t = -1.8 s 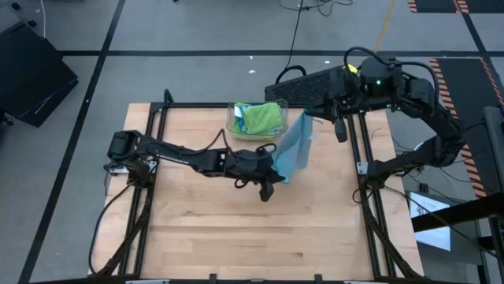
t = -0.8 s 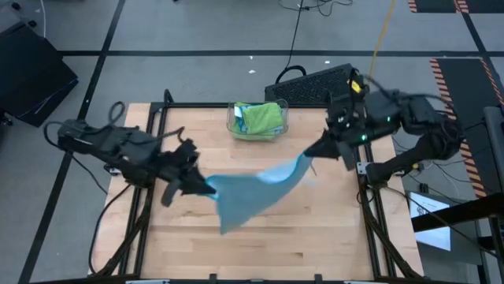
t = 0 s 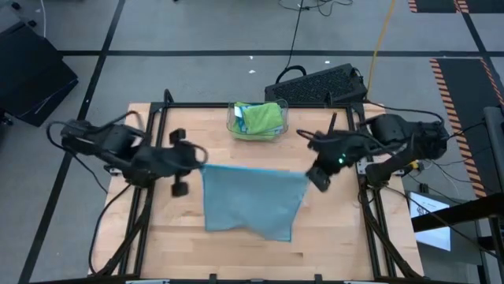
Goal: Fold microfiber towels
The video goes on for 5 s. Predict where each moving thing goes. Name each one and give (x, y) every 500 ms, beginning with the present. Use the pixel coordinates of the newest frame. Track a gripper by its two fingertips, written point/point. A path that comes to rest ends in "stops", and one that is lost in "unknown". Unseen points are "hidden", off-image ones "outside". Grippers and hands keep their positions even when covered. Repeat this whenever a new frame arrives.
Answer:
light blue microfiber towel: (252, 199) (261, 183) (261, 181) (261, 179) (261, 178) (261, 179) (261, 180) stops
robot's left gripper: (203, 167)/(203, 168) (212, 158)/(212, 158) (216, 170)/(216, 170) (219, 164)/(219, 164) (218, 145)/(219, 145) (220, 146)/(220, 146) (221, 162)/(222, 162) (220, 173)/(220, 173) (221, 182)/(221, 182) stops
robot's right gripper: (308, 178)/(308, 178) (302, 158)/(302, 158) (297, 177)/(297, 177) (296, 159)/(296, 159) (296, 139)/(296, 139) (299, 136)/(299, 136) (301, 156)/(301, 156) (301, 168)/(301, 168) (304, 178)/(304, 178) (304, 184)/(304, 184) (305, 189)/(305, 188)

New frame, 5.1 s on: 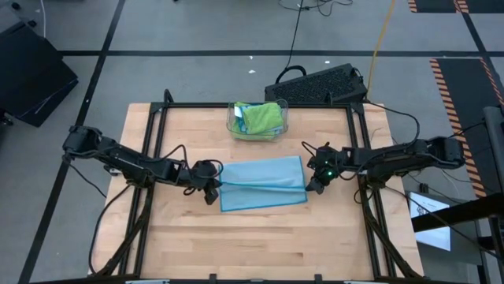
robot's left gripper: (222, 185)/(222, 185) (222, 183)/(225, 188) (217, 203)/(219, 209) (217, 189)/(222, 193) (220, 203)/(227, 202) (230, 205)/(230, 205) (226, 216)/(226, 216) (227, 231)/(231, 228) (236, 203)/(237, 202) (225, 182)/(225, 182) (221, 172)/(222, 173)
robot's right gripper: (305, 190)/(305, 189) (305, 193)/(306, 191) (307, 197)/(310, 195) (295, 182)/(298, 181) (292, 183)/(295, 182) (292, 184)/(294, 183) (295, 187)/(297, 186) (294, 187)/(296, 187) (306, 187)/(309, 186) (295, 173)/(295, 173) (298, 167)/(298, 167)

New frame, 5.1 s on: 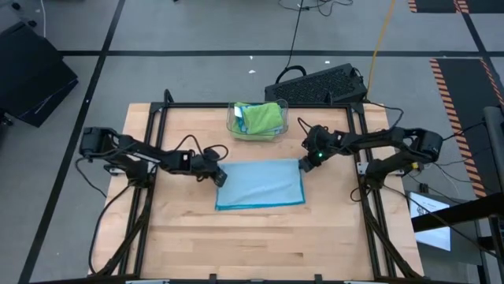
robot's left gripper: (221, 172)/(222, 173) (226, 165)/(227, 166) (231, 184)/(232, 185) (224, 181)/(225, 182) (222, 177)/(223, 178) (238, 177)/(238, 178) (268, 182)/(269, 183) (273, 201)/(274, 202) (248, 211)/(249, 212) (246, 204)/(246, 205) (268, 222)/(268, 230)
robot's right gripper: (299, 168)/(299, 168) (306, 166)/(306, 166) (297, 184)/(297, 184) (294, 199)/(294, 199) (299, 200)/(299, 200) (293, 183)/(293, 183) (297, 172)/(297, 172) (298, 169)/(298, 169) (293, 198)/(293, 198) (289, 203)/(289, 203) (312, 195)/(313, 194)

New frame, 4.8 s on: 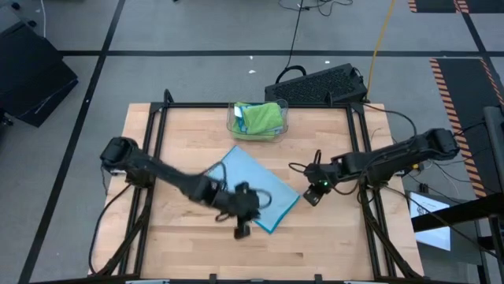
light blue microfiber towel: (251, 189) (251, 189) (251, 189) (252, 190) (253, 191) (253, 191) (253, 192) (252, 193) (252, 193) (253, 196) (256, 208)
robot's left gripper: (258, 213)/(259, 216) (269, 227)/(269, 240) (271, 224)/(270, 237) (272, 229)/(271, 237) (271, 233)/(271, 233) (271, 235)/(271, 235) (270, 238)/(270, 239) (269, 233)/(269, 233) (268, 231)/(268, 232) (266, 236)/(266, 236) (252, 249)/(252, 249)
robot's right gripper: (308, 196)/(308, 196) (311, 196)/(312, 194) (312, 196)/(314, 194) (309, 195)/(310, 193) (306, 195)/(306, 193) (305, 208)/(302, 201) (305, 207)/(300, 199) (299, 212)/(294, 205) (298, 210)/(297, 208) (297, 210)/(297, 210) (291, 230)/(291, 230)

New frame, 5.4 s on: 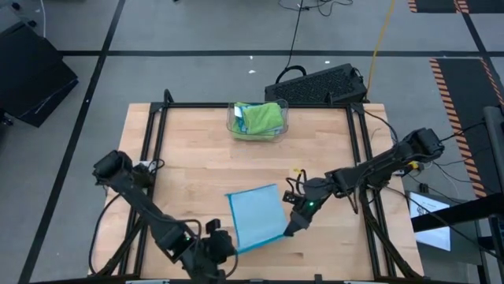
robot's left gripper: (236, 254)/(236, 254) (232, 231)/(232, 232) (238, 209)/(238, 209) (236, 197)/(236, 197) (235, 199)/(235, 200) (230, 211)/(230, 211) (230, 198)/(230, 199) (230, 196)/(230, 197) (230, 187)/(231, 192) (229, 194)/(234, 200) (245, 222)/(246, 224)
robot's right gripper: (285, 236)/(285, 236) (274, 214)/(274, 214) (274, 201)/(274, 201) (273, 189)/(273, 189) (275, 197)/(275, 197) (276, 212)/(276, 212) (274, 196)/(274, 196) (275, 195)/(275, 195) (272, 190)/(277, 188) (270, 198)/(274, 195) (270, 204)/(272, 202)

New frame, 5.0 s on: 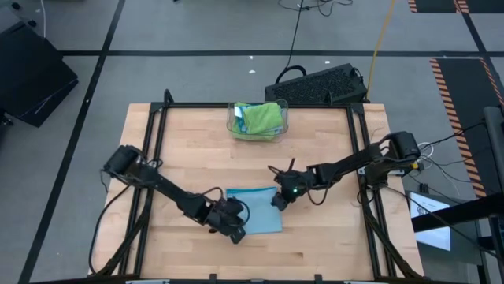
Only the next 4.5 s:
robot's left gripper: (245, 222)/(246, 224) (238, 213)/(238, 215) (230, 208)/(231, 210) (221, 212)/(217, 224) (217, 210)/(219, 222) (215, 222)/(225, 223) (216, 225)/(227, 222) (220, 220)/(230, 217) (223, 202)/(233, 203) (224, 201)/(232, 203)
robot's right gripper: (270, 204)/(272, 202) (274, 221)/(275, 220) (280, 210)/(281, 208) (273, 227)/(274, 218) (267, 218)/(272, 209) (266, 209)/(270, 203) (248, 172)/(252, 166) (241, 168)/(246, 160) (242, 178)/(248, 170) (243, 172)/(250, 164)

